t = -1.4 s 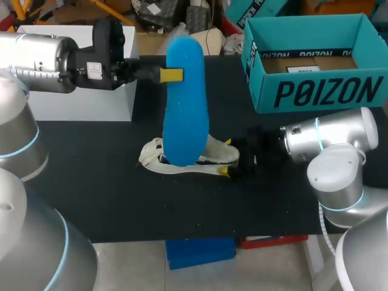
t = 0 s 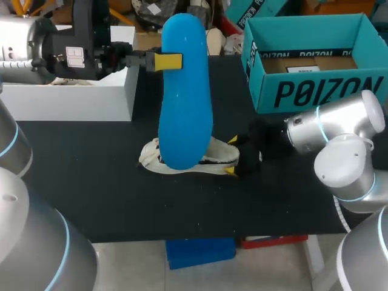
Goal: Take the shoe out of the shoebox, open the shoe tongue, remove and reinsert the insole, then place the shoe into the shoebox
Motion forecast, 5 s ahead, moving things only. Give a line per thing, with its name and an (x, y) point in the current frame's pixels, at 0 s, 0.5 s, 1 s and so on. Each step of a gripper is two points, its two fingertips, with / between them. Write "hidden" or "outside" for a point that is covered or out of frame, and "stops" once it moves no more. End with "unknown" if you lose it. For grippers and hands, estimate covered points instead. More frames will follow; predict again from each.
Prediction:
robot's right gripper: (225, 171)/(228, 148) (226, 161)/(227, 137) (220, 162)/(220, 138) (215, 168)/(216, 144) (214, 167)/(215, 143) (213, 163)/(214, 138) (221, 165)/(222, 139) (225, 166)/(225, 142) (229, 166)/(228, 141) (224, 151)/(222, 132) (209, 148)/(208, 134)

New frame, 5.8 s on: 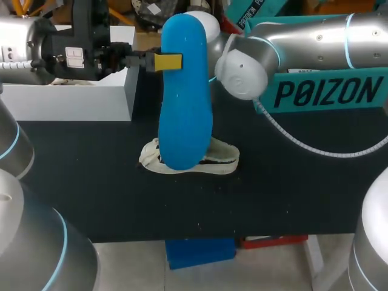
white canvas shoe: (190, 155) (189, 156) (189, 156) (200, 144) (209, 131) (211, 130) (209, 137) (208, 144) stops
robot's right gripper: (198, 153)/(198, 143) (195, 148)/(195, 147) (195, 148)/(195, 148) (210, 132)/(210, 132) (217, 127)/(217, 126) (221, 131)/(222, 131) (221, 141)/(222, 141) (217, 143)/(227, 143) (200, 127)/(228, 129) (207, 124)/(234, 130) (209, 115)/(232, 127)

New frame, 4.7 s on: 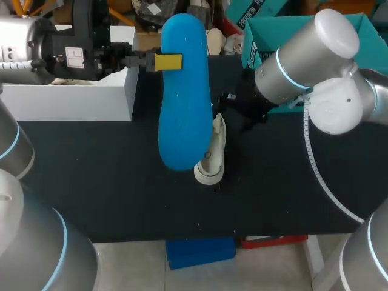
blue and white insole: (185, 94) (185, 94) (185, 94) (185, 94) (203, 109) (213, 124) (211, 140) (208, 157) (205, 163) (204, 164) (206, 151)
robot's left gripper: (182, 60)/(181, 60) (182, 60)/(181, 60) (182, 60)/(181, 60) (182, 60)/(181, 60) (205, 98)/(205, 100) (221, 107)/(221, 110) (227, 121)/(226, 124) (212, 170)/(211, 172) (202, 183)/(201, 185) (203, 185)/(203, 187) (203, 189)/(203, 190)
robot's right gripper: (207, 122)/(233, 130) (211, 111)/(231, 125) (222, 104)/(230, 124) (230, 105)/(231, 124) stops

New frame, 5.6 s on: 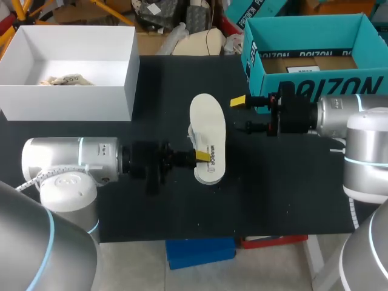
robot's left gripper: (209, 160)/(209, 161) (210, 156)/(210, 157) (210, 156)/(210, 157) (210, 156)/(210, 157) (204, 150)/(202, 155) (198, 140)/(181, 149) (204, 143)/(178, 144) (205, 147)/(173, 148) (217, 144)/(182, 149) (221, 147)/(184, 149) (231, 138)/(195, 139)
robot's right gripper: (230, 105)/(231, 124) (227, 106)/(228, 125) (213, 117)/(214, 127) (209, 125)/(209, 129) stops

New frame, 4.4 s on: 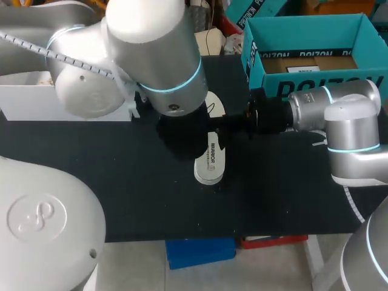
robot's left gripper: (220, 147)/(183, 150) (230, 141)/(193, 142) (228, 113)/(193, 115) (222, 92)/(188, 96) (221, 105)/(187, 108) (220, 137)/(184, 140) (217, 141)/(182, 149) (206, 141)/(175, 152) (202, 138)/(176, 153) (189, 132)/(171, 150) (181, 133)/(173, 152)

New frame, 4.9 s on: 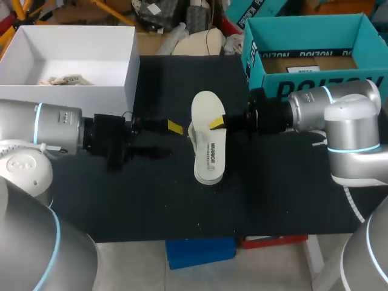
blue and white insole: (209, 134) (209, 134) (209, 134) (209, 133) (210, 137) (206, 150) (195, 167) (183, 175) (178, 185) (184, 178) (193, 171)
robot's left gripper: (182, 133)/(173, 151) (186, 141)/(184, 160) (200, 138)/(201, 148) (211, 136)/(211, 140) (213, 137)/(213, 138) (210, 150)/(210, 151) (194, 173)/(193, 174) (187, 177)/(187, 179) (180, 187)/(179, 189) (185, 180)/(184, 182) (200, 176)/(199, 177)
robot's right gripper: (208, 127)/(209, 128) (208, 127)/(209, 128) (208, 127)/(209, 128) (208, 127)/(209, 128) (209, 127)/(209, 128) (227, 126)/(233, 138) (246, 136)/(261, 149) (249, 139)/(266, 150) (255, 145)/(278, 155) (262, 152)/(286, 161) (263, 152)/(287, 161)

